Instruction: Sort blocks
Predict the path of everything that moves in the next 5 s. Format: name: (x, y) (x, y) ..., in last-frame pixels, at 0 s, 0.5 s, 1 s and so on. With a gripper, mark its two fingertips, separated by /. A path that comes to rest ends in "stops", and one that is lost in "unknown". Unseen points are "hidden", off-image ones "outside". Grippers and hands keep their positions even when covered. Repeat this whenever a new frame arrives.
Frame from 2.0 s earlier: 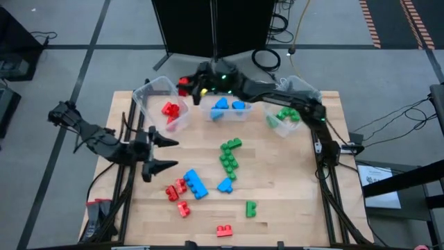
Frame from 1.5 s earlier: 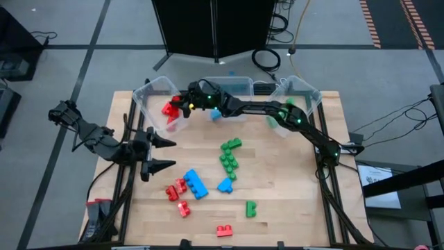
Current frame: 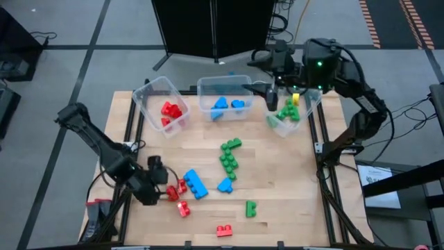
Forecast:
small red block: (172, 193) (172, 193) (172, 193) (172, 193) (175, 185) (179, 165) (183, 146) (186, 139) (192, 138) stops
small red block: (181, 185) (181, 185) (181, 185) (181, 185) (182, 184) (185, 181) stops
long blue block: (196, 184) (196, 184) (196, 184) (196, 184) (197, 183) (200, 181) stops
robot's left gripper: (167, 175)/(166, 193) (173, 185)/(166, 201) (175, 188)/(168, 202) (174, 190)/(169, 200) (174, 190)/(172, 196) (182, 174)/(182, 181) (184, 138)/(188, 146) (189, 133)/(193, 143) (193, 132)/(197, 142) stops
robot's right gripper: (242, 84)/(246, 65) (247, 101)/(250, 82) (246, 105)/(249, 85) (247, 106)/(249, 87) (247, 111)/(248, 96) (253, 116)/(253, 100) (236, 119)/(234, 101) (199, 143)/(192, 119) (196, 156)/(187, 132) (193, 150)/(186, 125) (192, 146)/(188, 129)

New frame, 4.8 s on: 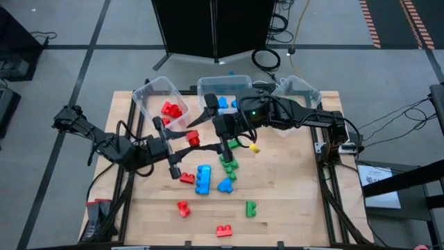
small red block: (193, 138) (193, 138) (193, 138) (195, 140) (195, 136) (190, 114) (177, 91) (169, 104) (176, 113) (180, 121) (181, 123)
robot's left gripper: (194, 132)/(198, 141) (194, 131)/(198, 141) (194, 131)/(198, 141) (197, 134)/(201, 144) (194, 127)/(202, 148) (174, 119)/(184, 136) (169, 136)/(175, 154) (168, 141)/(173, 159) stops
robot's right gripper: (193, 148)/(187, 127) (192, 146)/(188, 131) (192, 145)/(188, 133) (192, 145)/(189, 134) (192, 143)/(189, 132) (191, 119)/(190, 109) (170, 92)/(171, 84) (165, 106)/(167, 100) (172, 111)/(175, 104) (167, 108)/(171, 97) (228, 101)/(229, 83)

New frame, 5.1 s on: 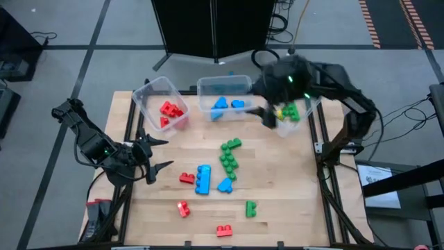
small green block: (234, 144) hidden hidden hidden hidden hidden (289, 63) (285, 94) (283, 106) (282, 112) (282, 112)
robot's right gripper: (242, 110)/(243, 93) (240, 149)/(237, 135) (233, 149)/(230, 138) (235, 150)/(233, 142) (237, 148)/(235, 142) (230, 124)/(230, 117) (282, 66)/(287, 59) (284, 90)/(290, 87) (282, 102)/(289, 99) (274, 89)/(285, 82) (247, 111)/(257, 102)

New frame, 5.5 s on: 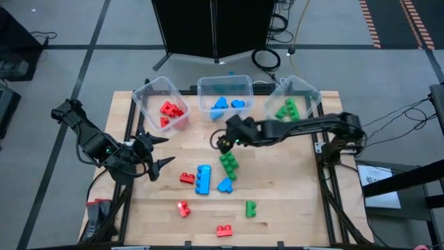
long green block: (230, 156) (230, 156) (232, 157) (231, 158) (226, 128) (241, 118) (262, 114) (282, 110) (286, 112) (285, 116) (285, 116)
long green block: (228, 168) (228, 168) (231, 171) (234, 174) stops
robot's right gripper: (219, 136)/(230, 128) (217, 146)/(229, 138) (219, 155)/(228, 149) (222, 155)/(226, 153) (211, 129)/(214, 125) (265, 79)/(270, 76) (291, 76)/(296, 74) (282, 98)/(287, 96) (282, 104)/(287, 102) (276, 100)/(285, 97) (265, 89)/(269, 81)

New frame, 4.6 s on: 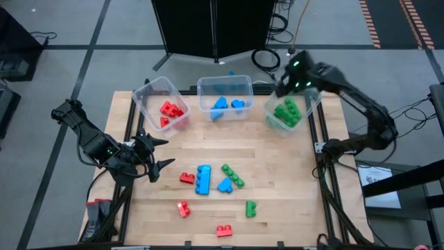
blue triangular block: (225, 185) (225, 185) (225, 185) (225, 185) hidden hidden hidden (210, 159) (209, 111) (216, 92) hidden
robot's right gripper: (276, 90)/(285, 86) (256, 106)/(259, 96) (226, 169)/(223, 157) (223, 186)/(218, 175) (227, 194)/(220, 184) (226, 191)/(220, 182) (225, 184)/(222, 179) (214, 175)/(212, 170) (204, 111)/(206, 105) (217, 94)/(219, 90) (220, 102)/(224, 98)

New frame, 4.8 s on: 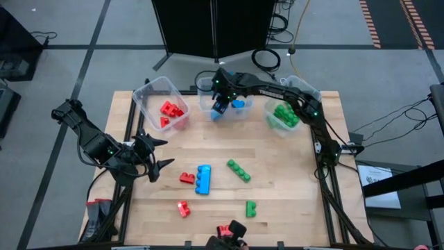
robot's right gripper: (220, 100)/(222, 96) (220, 101)/(227, 92) (231, 97)/(235, 84) (235, 144)/(240, 131) (227, 159)/(231, 146) (216, 181)/(216, 166) (266, 158)/(263, 139) (268, 153)/(268, 138) (248, 164)/(254, 153) (237, 170)/(243, 160) (240, 179)/(246, 170)

